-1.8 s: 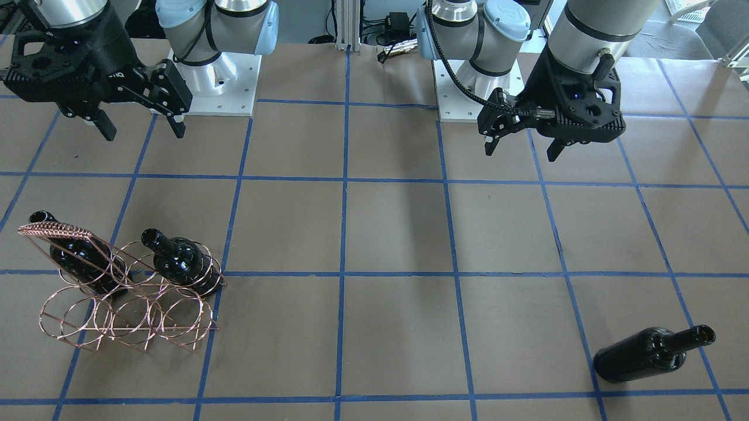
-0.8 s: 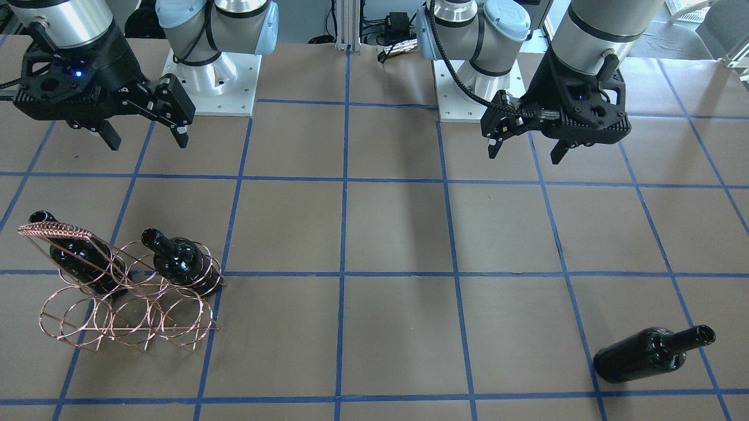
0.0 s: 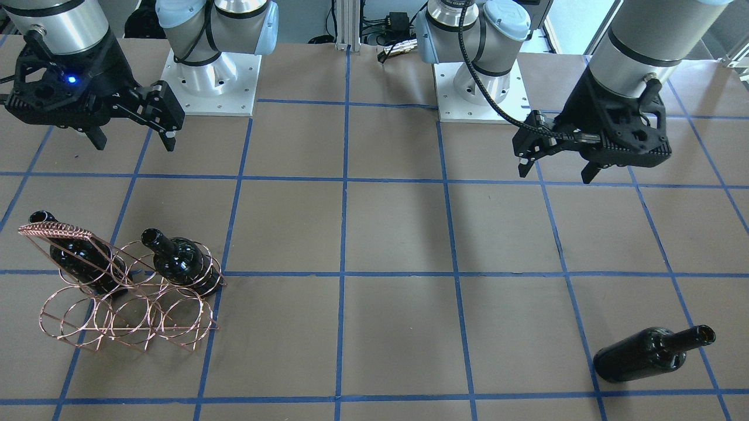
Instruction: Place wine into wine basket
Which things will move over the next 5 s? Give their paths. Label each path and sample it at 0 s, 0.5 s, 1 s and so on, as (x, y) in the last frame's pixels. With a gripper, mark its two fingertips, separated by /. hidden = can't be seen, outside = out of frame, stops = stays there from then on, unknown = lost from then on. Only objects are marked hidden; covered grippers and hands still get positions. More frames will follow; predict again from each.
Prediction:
dark wine bottle: (647, 354) (647, 354) (647, 354) (647, 354) (647, 354) (647, 354) (647, 354) (645, 350) (643, 345) (575, 316) (470, 269)
robot's left gripper: (578, 173)/(519, 169) (660, 214)/(597, 205) (717, 269)/(652, 258) (730, 313)/(667, 300) (722, 329)/(661, 316) (716, 339)/(658, 326) (703, 340)/(663, 331) (694, 338)/(671, 332) (693, 333)/(672, 328) (614, 294)/(593, 292) (503, 248)/(483, 246)

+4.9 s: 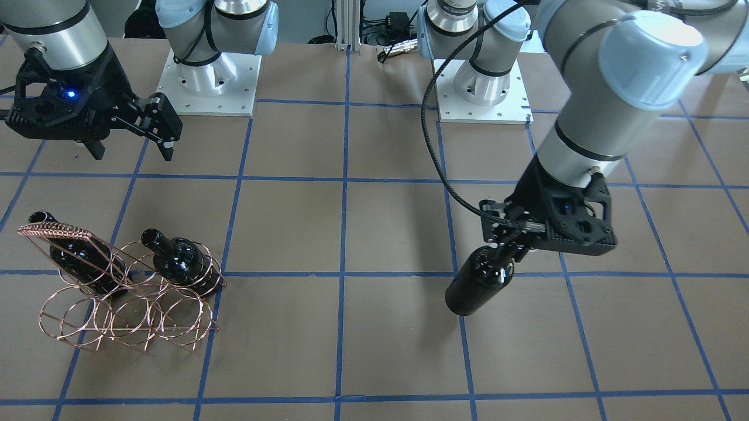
dark wine bottle: (482, 276) (419, 241) (375, 218) (371, 219) stops
robot's left gripper: (524, 257)/(503, 255) (428, 208)/(409, 205) (394, 194)/(377, 190) (391, 196)/(374, 192) (390, 197)/(373, 194) (404, 193)/(356, 185) (426, 183)/(370, 176) (519, 191)/(458, 187) (596, 172)/(534, 172) (618, 153)/(556, 154) (639, 141)/(576, 141)
robot's right gripper: (181, 157)/(124, 156) (182, 156)/(125, 155) (182, 156)/(124, 155) (182, 156)/(124, 155) (182, 156)/(125, 155) (182, 155)/(125, 154) (194, 156)/(137, 154) (282, 171)/(227, 169) (380, 185)/(330, 177) (397, 186)/(349, 177) (384, 185)/(357, 181)

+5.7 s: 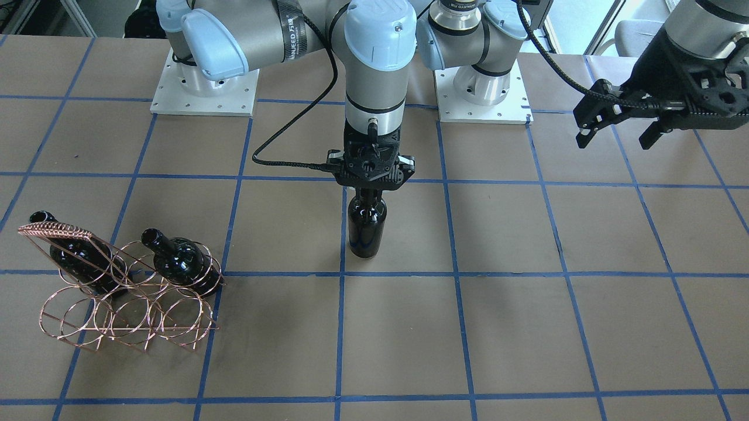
dark wine bottle: (366, 220) (303, 189) (236, 163) (161, 152) (110, 155) (105, 185) (99, 216) (102, 231) (106, 238) stops
robot's left gripper: (646, 141)/(583, 141) (638, 139)/(577, 139) (627, 139)/(567, 137) (626, 138)/(567, 137) (623, 136)/(564, 134) (620, 134)/(561, 132) (616, 134)/(558, 132) (611, 127)/(553, 125) (573, 120)/(515, 121) (546, 117)/(488, 117) (538, 117)/(480, 116)
robot's right gripper: (382, 189)/(365, 188) (349, 179)/(331, 178) (239, 119)/(219, 117) (147, 103)/(126, 101) (104, 120)/(82, 118) (95, 159)/(74, 159) (91, 187)/(70, 186) (94, 202)/(73, 201) (98, 207)/(78, 207) (99, 210)/(79, 209) (101, 214)/(81, 213)

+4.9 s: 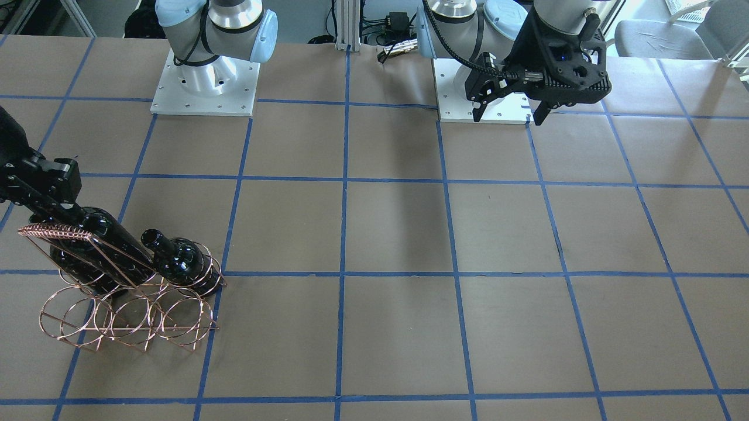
dark wine bottle: (108, 242) (110, 245) (114, 247) (118, 250) (123, 253) (126, 255) stops
robot's right gripper: (100, 213)/(80, 212) (103, 214)/(83, 213) (108, 219)/(89, 219) (121, 226)/(102, 225) (126, 226)/(108, 225) (130, 226)/(113, 225) (133, 227)/(115, 226) (136, 228)/(105, 225) (125, 186)/(70, 182) (190, 115)/(130, 113) (229, 120)/(170, 119)

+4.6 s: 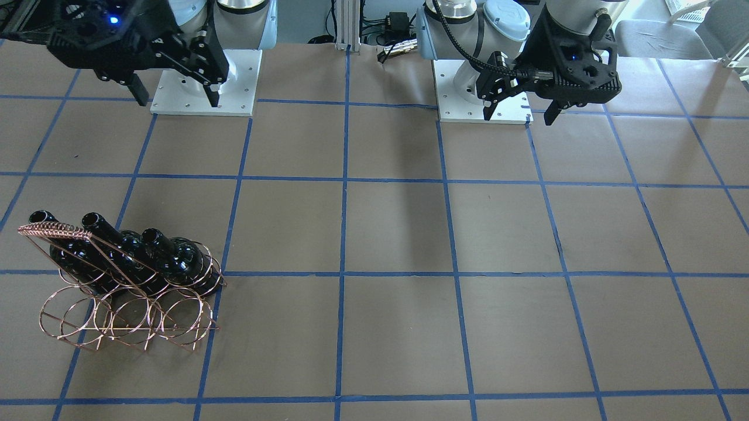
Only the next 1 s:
robot's right gripper: (215, 110)/(155, 110) (220, 124)/(162, 122) (203, 130)/(146, 126)

